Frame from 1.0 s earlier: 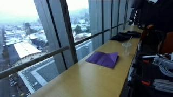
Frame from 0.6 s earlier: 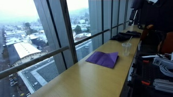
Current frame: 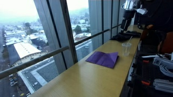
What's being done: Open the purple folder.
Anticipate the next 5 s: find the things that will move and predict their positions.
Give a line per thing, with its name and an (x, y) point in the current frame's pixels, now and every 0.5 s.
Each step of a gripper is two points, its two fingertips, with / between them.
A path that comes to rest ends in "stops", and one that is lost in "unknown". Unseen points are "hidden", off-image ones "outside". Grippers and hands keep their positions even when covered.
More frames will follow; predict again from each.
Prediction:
gripper: (126, 31)/(122, 33) (120, 37)/(116, 39) (118, 42)/(114, 44) (119, 45)/(115, 48) (118, 48)/(115, 50) (119, 49)/(115, 52) (117, 51)/(113, 53) (116, 52)/(112, 54) (116, 54)/(113, 55) (114, 55)/(113, 55) (112, 48)/(112, 48)

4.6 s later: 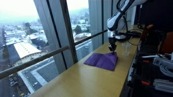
purple folder: (102, 61) (102, 57) (103, 53) (103, 52) (103, 49) (105, 50) (102, 51) (103, 52) (103, 55) (104, 63) (104, 63)
gripper: (114, 54)/(113, 54) (111, 46)/(111, 46) (112, 41)/(112, 41) (112, 39)/(112, 39) (114, 36)/(114, 37) (117, 40)/(117, 40) (114, 43)/(114, 43) (115, 45)/(115, 45) (117, 43)/(115, 48) (115, 31)/(111, 36) (118, 30)/(116, 30)

